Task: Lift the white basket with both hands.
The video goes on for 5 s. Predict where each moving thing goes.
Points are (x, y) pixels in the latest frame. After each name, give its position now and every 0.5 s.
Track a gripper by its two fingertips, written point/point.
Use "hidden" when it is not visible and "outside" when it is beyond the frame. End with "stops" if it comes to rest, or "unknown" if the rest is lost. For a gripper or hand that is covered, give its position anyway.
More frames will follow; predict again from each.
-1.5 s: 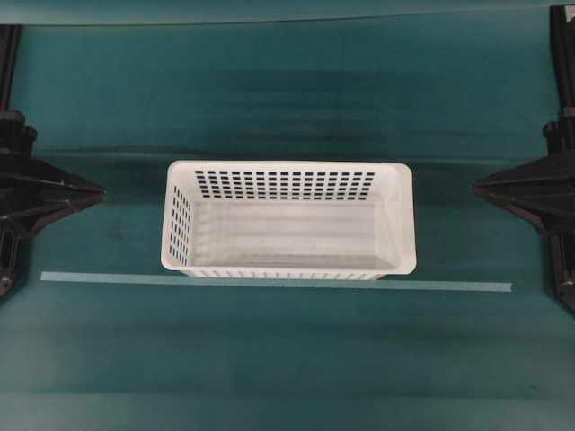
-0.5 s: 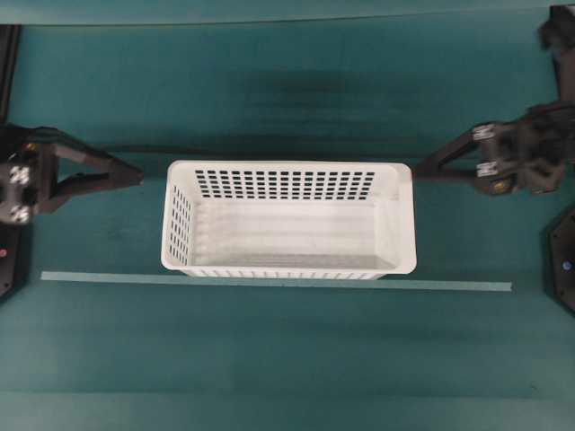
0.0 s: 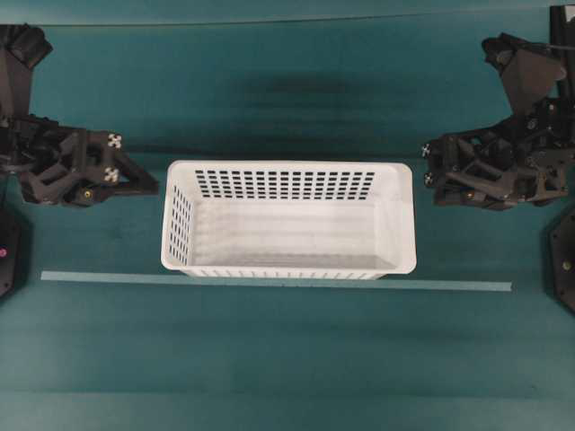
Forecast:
white perforated plastic basket: (288, 219) (288, 219) (288, 219) (288, 219) (288, 219) (288, 219) (288, 219) (287, 218) (287, 215) (288, 209) (288, 185)
robot's left gripper: (167, 187)/(167, 187) (153, 202)/(153, 202) (153, 210)/(173, 207) (150, 216)/(191, 211) (174, 223)/(217, 219) (174, 237)/(219, 237) (186, 238)/(230, 236) (205, 236)/(215, 235) (205, 236)/(214, 235) (207, 224)/(214, 224) (199, 203)/(207, 203)
robot's right gripper: (433, 197)/(433, 197) (441, 202)/(442, 202) (424, 202)/(432, 203) (385, 207)/(431, 211) (362, 213)/(414, 218) (353, 225)/(404, 228) (343, 224)/(392, 229) (360, 226)/(378, 228) (362, 224)/(377, 226) (380, 222)/(391, 223) (380, 198)/(392, 200)

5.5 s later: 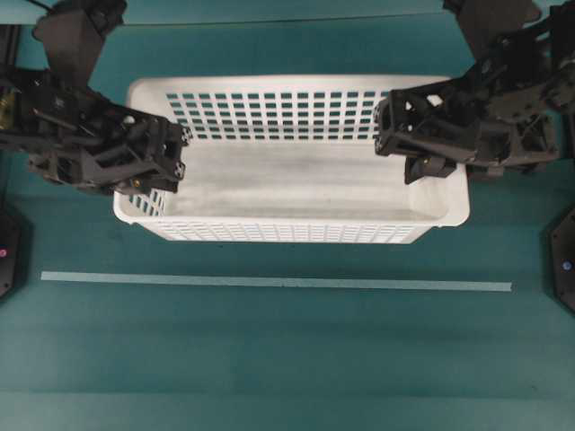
white perforated plastic basket: (291, 157) (299, 125) (311, 103) (314, 89) (313, 98) (306, 136) (300, 164) (295, 188) (291, 204) (289, 218) (290, 222)
robot's left gripper: (194, 179)/(203, 178) (188, 148)/(197, 146) (195, 123)/(205, 122) (189, 105)/(199, 103) (192, 105)/(202, 103) (197, 154)/(206, 154) (208, 181)/(217, 181) (215, 202)/(223, 202) (211, 219)/(219, 220) (213, 229)/(220, 231) (216, 234)/(222, 236)
robot's right gripper: (393, 177)/(406, 179) (412, 154)/(426, 156) (427, 139)/(442, 141) (434, 125)/(448, 128) (434, 131)/(448, 134) (413, 170)/(426, 172) (392, 192)/(404, 192) (383, 215)/(394, 214) (372, 228)/(383, 228) (367, 240)/(378, 240) (369, 242)/(379, 241)

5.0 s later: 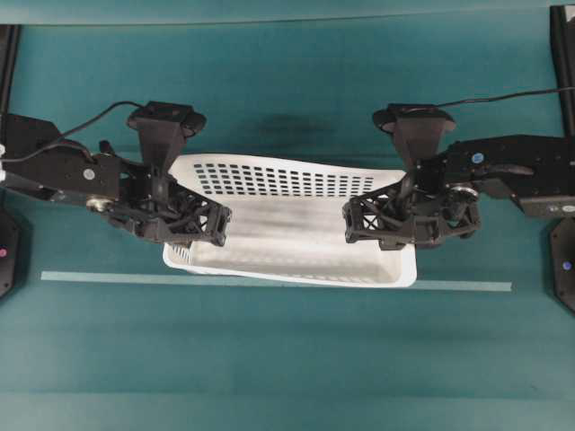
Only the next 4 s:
robot's left gripper: (216, 234)/(222, 235) (216, 235)/(222, 237) (216, 235)/(222, 237) (210, 236)/(227, 240) (202, 236)/(249, 248) (188, 231)/(233, 242) (160, 218)/(198, 227) (92, 195)/(103, 199) (88, 182)/(83, 210)
robot's right gripper: (368, 242)/(379, 241) (368, 242)/(378, 242) (364, 241)/(374, 241) (345, 239)/(379, 237) (338, 236)/(388, 233) (354, 228)/(403, 228) (392, 221)/(440, 221) (427, 190)/(464, 197) (448, 168)/(458, 148)

